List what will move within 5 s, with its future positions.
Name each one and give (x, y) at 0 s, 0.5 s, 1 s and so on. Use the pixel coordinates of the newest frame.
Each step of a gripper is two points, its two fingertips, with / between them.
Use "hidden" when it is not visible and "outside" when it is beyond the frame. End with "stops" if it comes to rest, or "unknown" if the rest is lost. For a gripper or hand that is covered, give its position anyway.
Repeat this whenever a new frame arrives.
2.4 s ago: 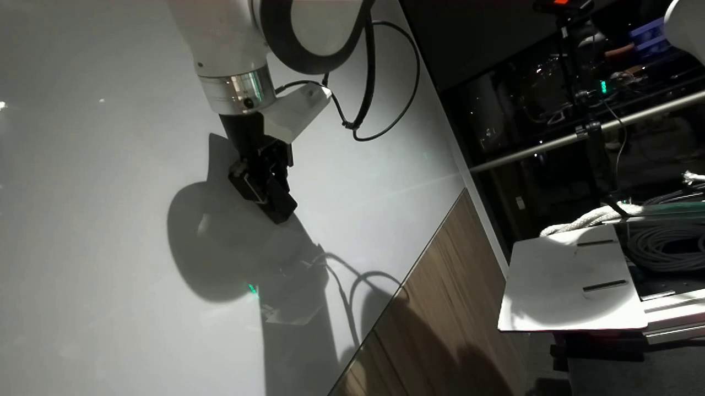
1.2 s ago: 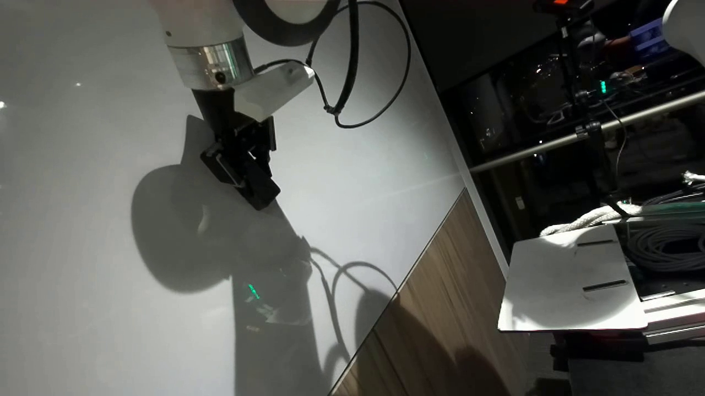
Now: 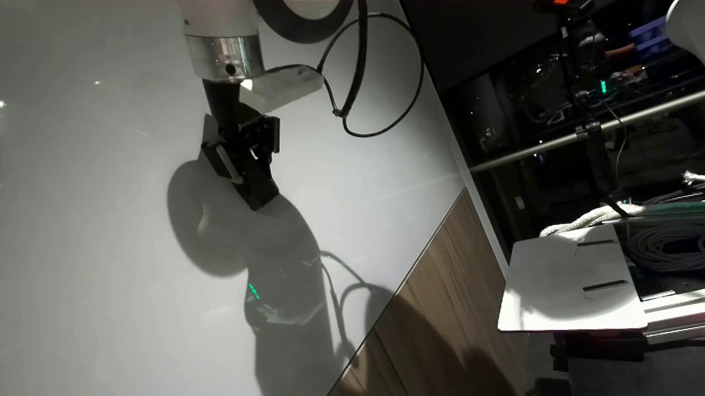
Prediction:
black whiteboard eraser: (242, 176) (302, 187) (361, 198) (418, 209) (466, 220) (493, 236) (502, 244) (512, 252) (519, 259) stops
gripper: (263, 177)/(244, 191) (281, 200)/(264, 214) (353, 213)/(343, 228) (433, 206)/(428, 220) (484, 215)/(480, 228) (509, 229)/(505, 243) (527, 242)/(524, 257) (538, 250)/(535, 266) (534, 253)/(531, 268) (535, 253)/(533, 268) (540, 251)/(538, 271)

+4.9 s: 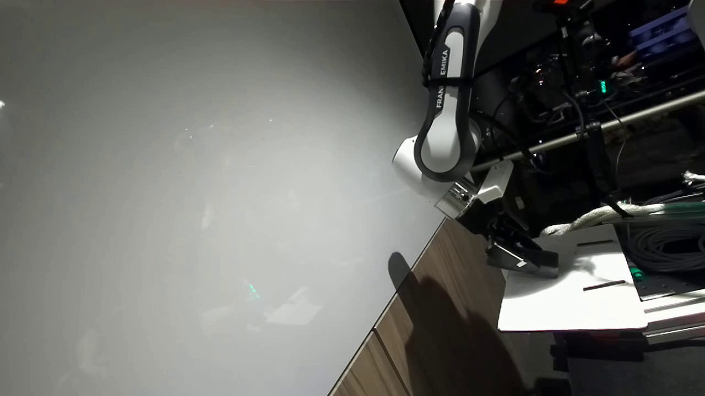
gripper: (538, 252)/(537, 269) (544, 250)/(544, 277) (546, 252)/(546, 278) (545, 256)/(546, 283) (546, 257)/(548, 285) (548, 258)/(551, 286) (540, 243)/(540, 269) (521, 217)/(519, 241) (527, 192)/(526, 212) (531, 189)/(532, 208) (531, 189)/(532, 208)

